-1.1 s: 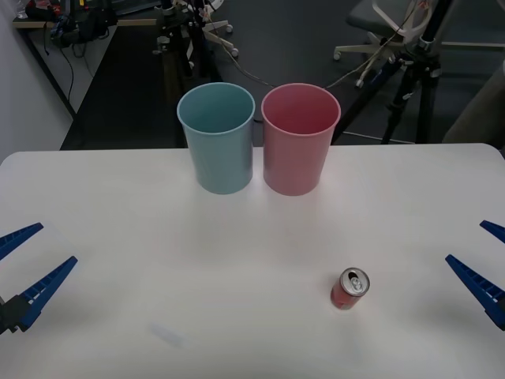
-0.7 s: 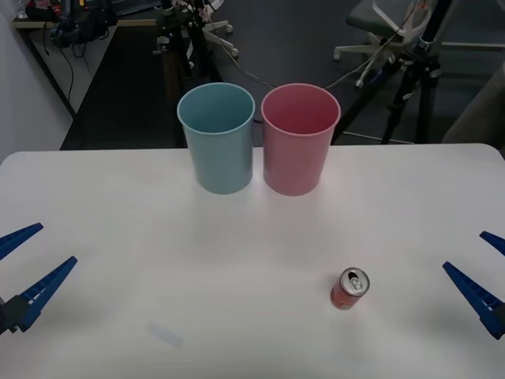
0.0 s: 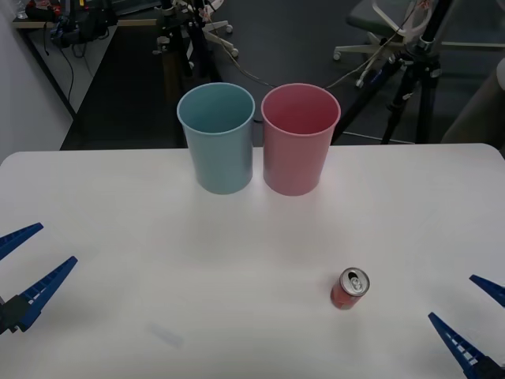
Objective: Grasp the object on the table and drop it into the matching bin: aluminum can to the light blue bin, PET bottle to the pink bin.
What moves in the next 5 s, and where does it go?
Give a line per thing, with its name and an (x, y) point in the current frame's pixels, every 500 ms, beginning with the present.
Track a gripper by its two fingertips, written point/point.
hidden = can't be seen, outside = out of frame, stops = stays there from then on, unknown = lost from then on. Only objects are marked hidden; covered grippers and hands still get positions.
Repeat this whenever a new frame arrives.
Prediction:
red aluminum soda can: (350, 288) (350, 288) (350, 288) (350, 288) (350, 288) (350, 288) (348, 288) (347, 279) (349, 262) (336, 222) (313, 167)
right gripper: (430, 314)/(471, 277) (405, 345)/(442, 300) (365, 336)/(399, 293) (342, 319)/(377, 279) (328, 306)/(365, 269) (317, 296)/(354, 262) (322, 289)/(345, 269) (330, 275)/(341, 268) (332, 256)/(343, 249) (317, 215)/(330, 208) (293, 159)/(307, 152)

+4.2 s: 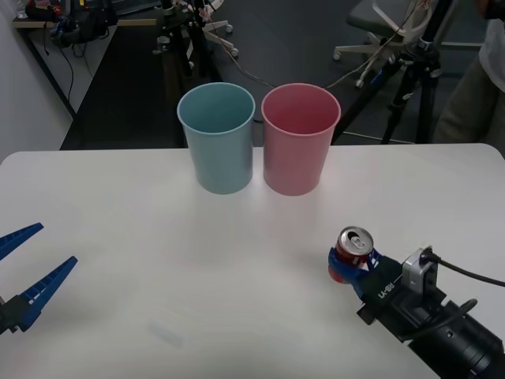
red aluminum soda can: (350, 255) (327, 200) (304, 146) (275, 95) (249, 62) (230, 55) (223, 55) (221, 114) hidden hidden hidden
right gripper: (332, 249)/(344, 242) (308, 193)/(321, 185) (283, 137)/(298, 129) (254, 85)/(269, 78) (232, 54)/(245, 49) (213, 46)/(226, 42) (205, 47)/(219, 42) (193, 45)/(226, 38) (188, 47)/(238, 36) (204, 61)/(258, 46) (254, 105)/(306, 81)

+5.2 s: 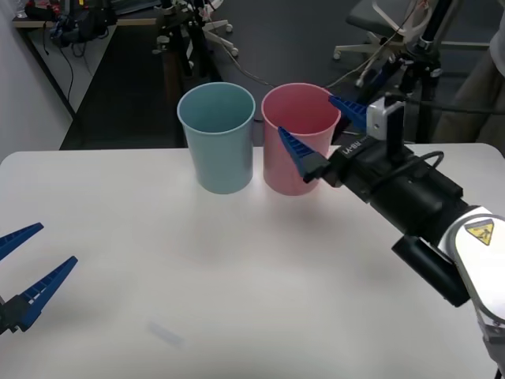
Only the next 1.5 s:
right gripper: (279, 128)/(330, 98) (340, 172)/(387, 139) (400, 216)/(443, 180) (457, 257)/(496, 218)

